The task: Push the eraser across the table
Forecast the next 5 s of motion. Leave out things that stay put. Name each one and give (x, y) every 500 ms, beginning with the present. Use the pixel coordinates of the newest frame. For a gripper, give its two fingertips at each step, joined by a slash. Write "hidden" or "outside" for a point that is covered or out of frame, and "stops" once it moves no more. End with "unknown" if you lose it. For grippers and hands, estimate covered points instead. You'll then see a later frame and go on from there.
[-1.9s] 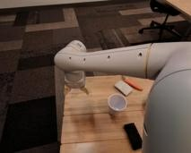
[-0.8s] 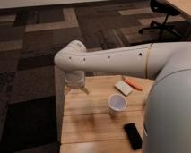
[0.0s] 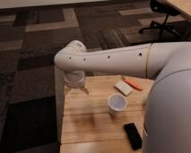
robot's right gripper: (68, 97)/(87, 95) (68, 97)/(87, 95) (68, 97)/(87, 95) (68, 97)/(87, 95) (68, 97)/(87, 95) (68, 97)/(87, 95) (73, 96)/(92, 96) (85, 99)/(104, 100) (106, 108)/(125, 109) (106, 108)/(125, 109) (116, 111)/(136, 111)

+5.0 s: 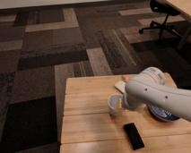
black eraser: (134, 136) (134, 136) (134, 136) (134, 136) (137, 141) (140, 149) (141, 151) stops
robot's right gripper: (116, 111)/(136, 111) (115, 123)/(134, 121) (113, 126)/(130, 121) (110, 126)/(125, 120) (111, 132)/(127, 127) (117, 146)/(135, 142) outside/(132, 149) (116, 140)/(133, 135) (115, 139)/(133, 134) (116, 139)/(133, 134) (113, 144)/(131, 137)

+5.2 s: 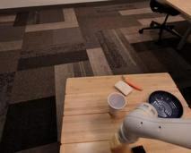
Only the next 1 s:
robot's right gripper: (113, 146)/(130, 139) (114, 150)/(131, 143) outside/(137, 150)

